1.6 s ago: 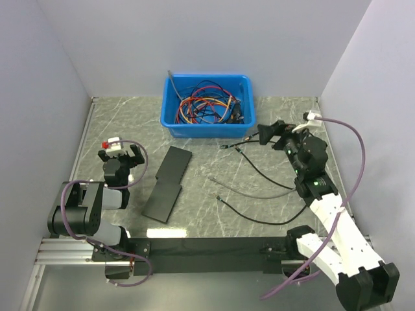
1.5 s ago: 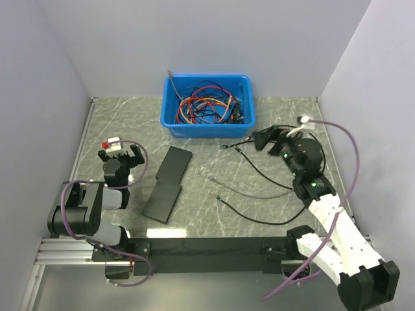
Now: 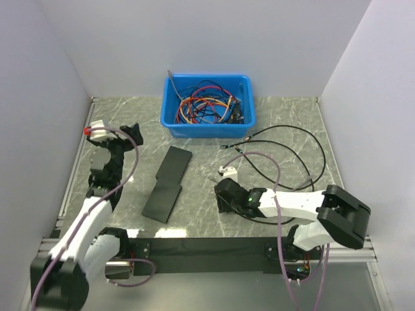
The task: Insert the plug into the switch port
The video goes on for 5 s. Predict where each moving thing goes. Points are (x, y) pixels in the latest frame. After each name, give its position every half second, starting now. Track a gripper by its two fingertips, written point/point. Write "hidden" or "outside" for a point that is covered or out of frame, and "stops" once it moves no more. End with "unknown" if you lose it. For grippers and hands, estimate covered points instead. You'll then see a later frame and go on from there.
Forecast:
black ethernet cable: (271, 183) (271, 185) (268, 190) (268, 190) (268, 190) (268, 190) (267, 189) (258, 188) (256, 192) stops
grey ethernet cable: (261, 194) (261, 194) (261, 194) (261, 194) (261, 194) (261, 194) (261, 194) (256, 195) (251, 196) stops
robot's left gripper: (114, 129)/(135, 124) (122, 146)/(140, 138) (146, 149)/(161, 147) (194, 178)/(204, 184) (211, 180)/(221, 186) (217, 178)/(222, 180) (220, 177)/(220, 177) (207, 175)/(208, 176) (205, 184)/(205, 184) stops
robot's right gripper: (218, 205)/(226, 202) (219, 202)/(224, 201) (222, 202)/(222, 202) (220, 192)/(220, 192) (219, 193)/(219, 193) (219, 194)/(219, 194) (215, 194)/(224, 190) (220, 197)/(224, 187) (211, 203)/(214, 191) (207, 198)/(209, 188) (203, 195)/(204, 189)

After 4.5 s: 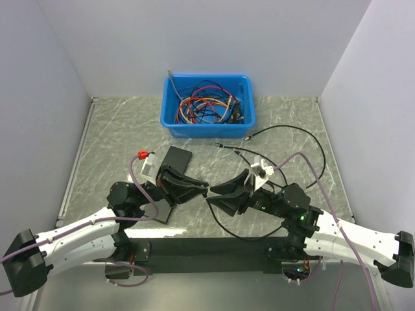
robot's left gripper: (207, 186)/(207, 187) (207, 186)/(207, 187) (207, 185)/(207, 186) (202, 173)/(205, 190) (175, 159)/(192, 163) (148, 166)/(166, 161) (149, 168)/(166, 161) (155, 156)/(171, 150) (151, 165)/(165, 157) (159, 176)/(173, 167) (159, 178)/(173, 170)
robot's right gripper: (207, 198)/(209, 188) (203, 195)/(204, 189) (202, 194)/(202, 192) (205, 192)/(205, 190) (206, 189)/(206, 188) (205, 195)/(206, 194) (202, 197)/(203, 196) (196, 190)/(197, 189) (194, 197)/(195, 196) (188, 205)/(189, 203) (186, 202)/(187, 201)

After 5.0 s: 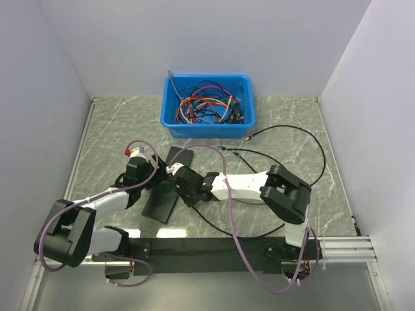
black network switch: (162, 201) (162, 201) (161, 203) (158, 204) (156, 203) (156, 202) (157, 202) (163, 200) (171, 198) stops
robot's left gripper: (159, 178)/(173, 170) (161, 177)/(174, 169) (163, 176)/(176, 168) (162, 177)/(175, 168) (149, 181)/(165, 172) (147, 189)/(162, 178) (149, 191)/(163, 181) (156, 189)/(171, 180) (160, 187)/(176, 177) (155, 179)/(170, 172) (155, 184)/(169, 177)
robot's right gripper: (186, 202)/(187, 201) (186, 201)/(187, 200) (185, 204)/(186, 203) (184, 206)/(185, 205) (180, 203)/(181, 202) (190, 202)/(191, 201) (181, 212)/(182, 210) (183, 209)/(184, 208) (193, 204)/(194, 203) (200, 205)/(201, 204) (201, 209)/(202, 208)

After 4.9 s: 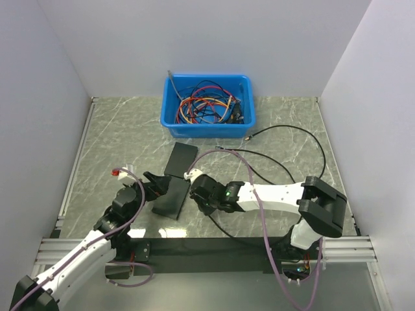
robot's left gripper: (155, 182)/(169, 176) (156, 190)/(171, 182) (161, 189)/(176, 182) (161, 187)/(176, 180) (161, 187)/(169, 182) (162, 186)/(168, 182) (164, 184)/(170, 180) (166, 182)/(172, 178) (166, 181)/(173, 178) (167, 180)/(173, 177) (168, 178)/(172, 176)
robot's right gripper: (201, 209)/(202, 208) (196, 210)/(197, 208) (190, 209)/(191, 208) (190, 208)/(191, 207) (190, 208)/(191, 207) (190, 208)/(191, 207) (189, 211)/(190, 209) (189, 211)/(190, 210) (189, 209)/(190, 207) stops

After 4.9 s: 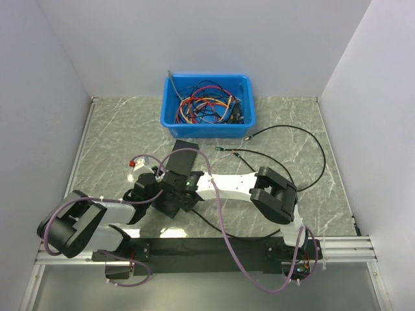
black network switch: (172, 196) (173, 196) (174, 193) (174, 190) (174, 190) (174, 190) (174, 190) (173, 190) (170, 190) (164, 193) (160, 196)
robot's left gripper: (168, 179)/(172, 176) (168, 177)/(172, 175) (170, 176)/(172, 175) (174, 175)/(174, 175) (175, 176)/(175, 176) (176, 180)/(181, 178) (171, 183)/(181, 178) (166, 192)/(177, 187) (162, 202)/(172, 195) stops
robot's right gripper: (188, 207)/(189, 205) (187, 205)/(188, 204) (186, 206)/(187, 204) (184, 201)/(185, 200) (181, 202)/(187, 197) (182, 194)/(192, 187) (183, 187)/(196, 181) (185, 186)/(198, 181) (178, 185)/(190, 180) (164, 184)/(175, 178) (161, 180)/(173, 172)

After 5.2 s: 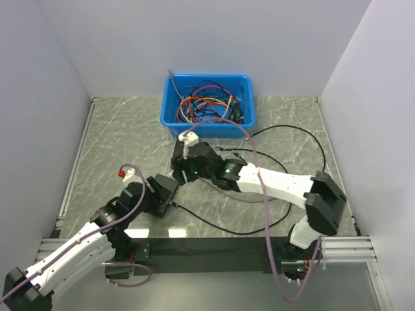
grey ethernet cable: (248, 197) (248, 197) (248, 197) (248, 197) (246, 198) (245, 202) (241, 205) (238, 206) (238, 207) (240, 210) (241, 213)
robot's left gripper: (158, 199)/(170, 192) (143, 186)/(160, 176) (134, 177)/(151, 166) (135, 178)/(151, 167) (135, 178)/(152, 168) (136, 177)/(152, 167) (153, 172)/(163, 166) (175, 177)/(182, 176) (184, 181)/(191, 181) (164, 179)/(177, 174) (142, 175)/(158, 166)
robot's right gripper: (174, 175)/(187, 167) (204, 173)/(218, 168) (202, 183)/(213, 178) (199, 181)/(207, 178) (198, 178)/(201, 177) (199, 184)/(201, 183) (193, 184)/(194, 182) (188, 182)/(189, 181) (188, 183)/(190, 182) (196, 189)/(197, 188) (195, 193)/(197, 191)

